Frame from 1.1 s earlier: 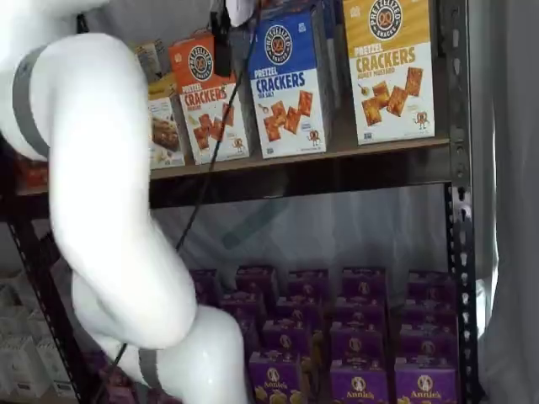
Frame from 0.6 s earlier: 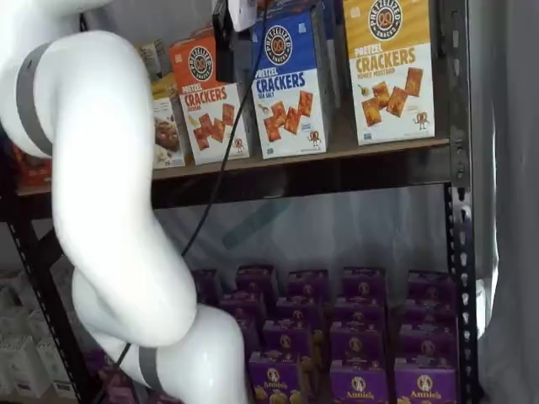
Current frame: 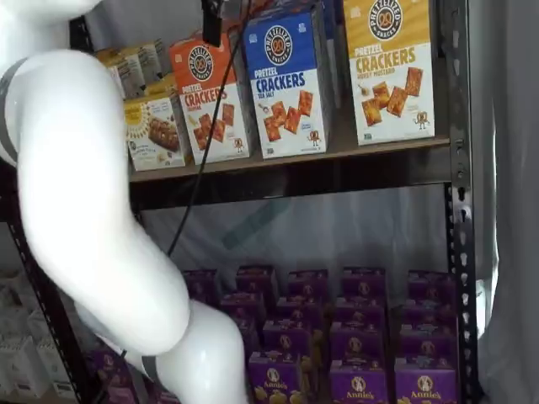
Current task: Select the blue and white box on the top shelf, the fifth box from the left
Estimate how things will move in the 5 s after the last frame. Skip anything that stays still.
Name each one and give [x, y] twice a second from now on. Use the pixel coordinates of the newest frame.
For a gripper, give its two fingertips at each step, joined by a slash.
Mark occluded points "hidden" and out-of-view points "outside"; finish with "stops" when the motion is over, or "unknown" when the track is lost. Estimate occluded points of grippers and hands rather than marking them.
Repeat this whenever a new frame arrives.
robot gripper: [211, 45]/[225, 36] [235, 40]/[243, 30] [262, 41]/[271, 32] [268, 45]/[279, 35] [268, 45]/[280, 35] [268, 49]/[281, 40] [267, 55]/[280, 45] [266, 62]/[279, 52] [266, 65]/[278, 56] [267, 66]/[277, 58] [265, 64]/[273, 57]

